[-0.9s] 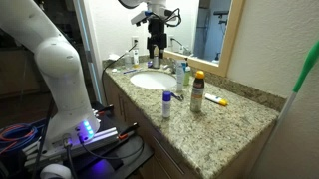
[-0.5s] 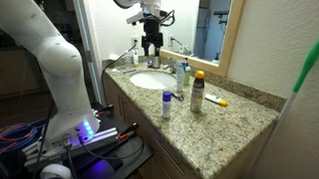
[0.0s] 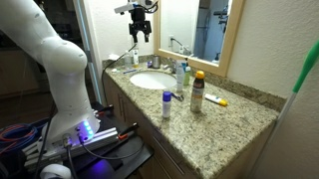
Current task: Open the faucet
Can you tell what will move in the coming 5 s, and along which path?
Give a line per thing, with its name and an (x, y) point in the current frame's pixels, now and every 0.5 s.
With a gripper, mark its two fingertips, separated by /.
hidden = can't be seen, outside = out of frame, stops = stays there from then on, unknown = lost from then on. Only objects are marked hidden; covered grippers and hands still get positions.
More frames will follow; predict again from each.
gripper: (147, 42)/(137, 42) (146, 51)/(137, 49) (150, 49)/(142, 47) (160, 55)/(154, 52) (162, 55)/(156, 53) (169, 57)/(163, 53) (171, 58)/(166, 54) (172, 60)/(167, 57) (170, 61)/(168, 60) stops

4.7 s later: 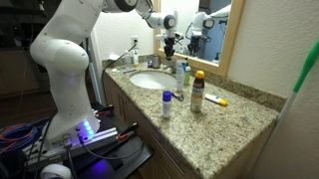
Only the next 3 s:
gripper: (169, 60)/(167, 59) (169, 60)/(167, 59) (169, 59)/(167, 58) (170, 58)/(168, 57) (170, 58)/(169, 57) (171, 56)/(169, 55) (166, 35)/(163, 32)

